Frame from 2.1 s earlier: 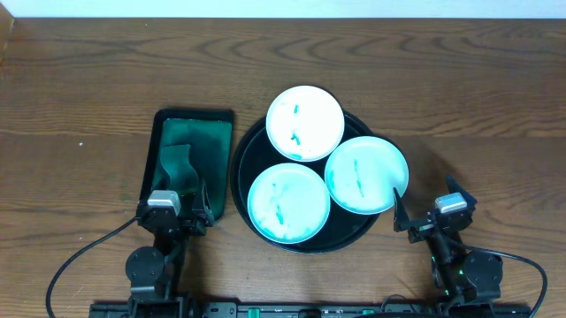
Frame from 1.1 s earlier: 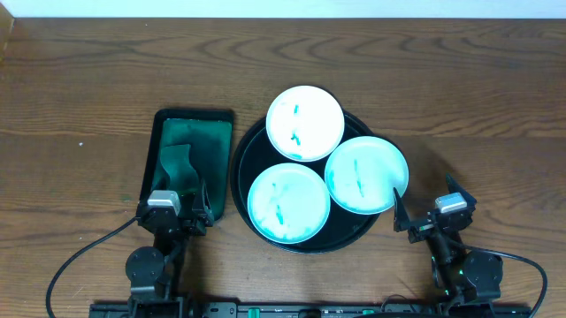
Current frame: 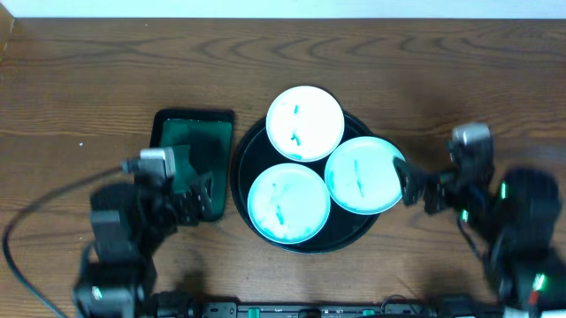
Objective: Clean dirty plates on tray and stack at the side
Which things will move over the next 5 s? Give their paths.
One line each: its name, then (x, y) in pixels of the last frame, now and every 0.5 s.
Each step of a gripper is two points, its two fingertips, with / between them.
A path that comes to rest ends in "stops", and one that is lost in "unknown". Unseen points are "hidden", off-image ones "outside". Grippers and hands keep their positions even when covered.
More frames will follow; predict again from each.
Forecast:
mint green plate: (366, 175) (367, 173) (368, 170) (370, 167) stops
green sponge: (179, 170) (179, 170) (179, 170) (179, 170) (179, 170) (180, 170) (181, 169) (182, 165) (182, 161) (212, 165) (275, 178)
robot's left gripper: (173, 168)/(209, 168) (177, 170)/(212, 164) (177, 169)/(212, 163) (177, 168)/(212, 162) (177, 167)/(212, 162) (157, 168)/(191, 159) (161, 163)/(181, 155) (179, 171)/(181, 170) (170, 146)/(172, 145) (197, 147)/(199, 147) (280, 166)/(282, 165)
robot's right gripper: (394, 155)/(441, 141) (360, 139)/(393, 131) (317, 208)/(338, 201) (321, 204)/(334, 200) (325, 188)/(330, 186) (325, 182)/(325, 182) stops

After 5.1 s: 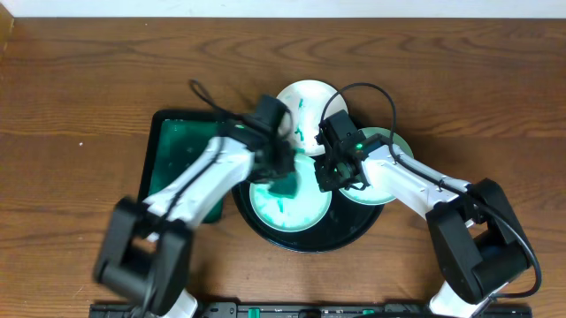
mint green plate: (290, 193) (292, 192) (293, 191) (296, 188) (296, 188) (295, 187) (297, 187) (292, 166) (221, 118) (193, 110) (187, 108)
green sponge: (284, 179) (292, 187) (271, 189) (294, 192) (290, 193) (236, 177) (192, 173) (187, 184) stops
robot's left gripper: (287, 171)/(289, 170) (286, 181)/(288, 180) (268, 184)/(270, 184) (316, 185)/(317, 184) (296, 200)/(298, 200) (228, 157)/(230, 156) (179, 173)/(185, 170) (157, 167)/(185, 150) (138, 175)/(170, 157) (136, 191)/(173, 171) (136, 191)/(173, 171)
robot's right gripper: (327, 178)/(327, 178) (328, 178)/(328, 178) (328, 178)/(328, 178) (332, 175)/(332, 175) (332, 175)/(332, 175) (332, 175)/(332, 175) (332, 175)/(332, 175) (327, 145)/(327, 145) (265, 86)/(265, 86) (211, 102)/(211, 102) (212, 89)/(212, 89)

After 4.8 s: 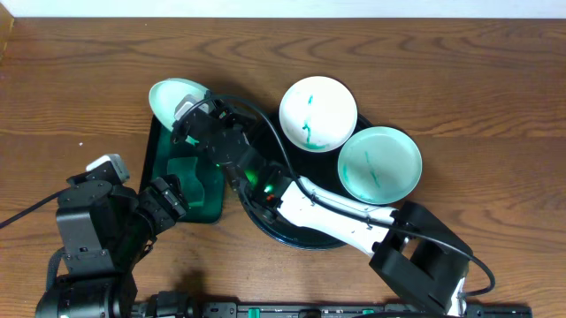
mint green plate: (184, 111) (192, 104) (197, 99) (205, 106) (284, 122) (422, 106) (456, 104) (456, 101) (456, 115) (457, 133) (456, 147)
robot's right gripper: (211, 93)/(211, 93) (212, 89)/(212, 89) (212, 87)/(212, 87) (223, 93)/(223, 93) (287, 83)/(287, 83) (488, 115)/(488, 115) (494, 129)/(497, 133) (477, 96)/(477, 96) (453, 129)/(453, 129) (458, 178)/(458, 178) (424, 130)/(446, 136)

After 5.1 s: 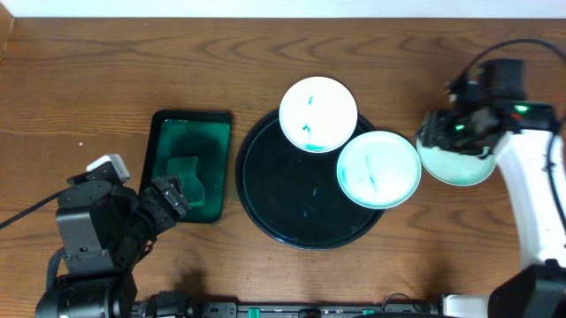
mint green plate: (378, 170) (372, 170) (349, 155) (317, 200) (314, 187) (315, 185) stops
green sponge: (187, 183) (187, 183) (187, 183) (187, 183) (187, 183) (188, 187) (183, 180) (177, 177) (244, 170) (279, 175) (292, 184)
robot's left gripper: (136, 191)/(174, 171) (136, 191)/(174, 171) (133, 189)/(177, 167) (139, 190)/(181, 169) (155, 182)/(186, 166) (185, 178)/(187, 177) (175, 166)/(177, 165) (163, 162)/(165, 161) (237, 151)/(239, 151) (313, 171)/(315, 171) (341, 181)/(343, 180)
robot's right gripper: (416, 135)/(441, 141) (412, 170)/(413, 170) (392, 142)/(392, 142) (350, 189)/(350, 189) (349, 173)/(349, 173) (350, 173)/(350, 173) stops

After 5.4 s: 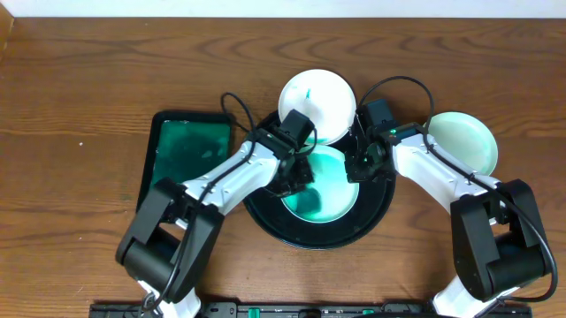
mint green plate: (318, 184) (313, 180) (313, 180) (313, 180) (313, 180) (293, 165) (244, 129) (202, 118) (182, 116) stops
green sponge: (304, 193) (315, 182) (325, 190) (275, 193) (215, 191) (180, 190) stops
robot's left gripper: (298, 186)/(299, 186) (313, 166)/(315, 165) (339, 187)/(341, 187) (293, 174)/(295, 174) (176, 167)/(178, 166) (163, 183)/(184, 170) (146, 181)/(176, 161) (134, 197)/(166, 176) stops
robot's right gripper: (354, 173)/(354, 173) (350, 173)/(350, 173) (351, 173)/(351, 173) (351, 173)/(351, 173) (347, 171)/(351, 170) (348, 170)/(348, 170) (307, 106)/(307, 106) (227, 98)/(227, 98) (211, 96)/(211, 96) (205, 100)/(205, 100) (205, 99)/(205, 99)

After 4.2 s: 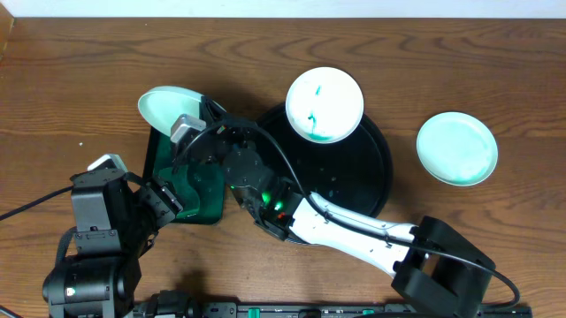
mint green plate: (179, 114) (179, 113) (184, 107) (200, 98) (263, 95) (400, 101) (459, 138) (456, 147) stops
white plate: (325, 104) (325, 104) (325, 104) (325, 104) (325, 104) (325, 104) (325, 104) (325, 104) (323, 109) (317, 126) (307, 147)
robot's right gripper: (205, 100)/(205, 100) (205, 100)/(205, 100) (209, 98)/(209, 98) (232, 80)/(232, 80) (290, 79)/(290, 79) (462, 105)/(462, 105) (485, 142)/(503, 157) (377, 91)/(396, 89) (354, 108)/(366, 105) (360, 109)/(360, 109) (334, 162)/(334, 162)

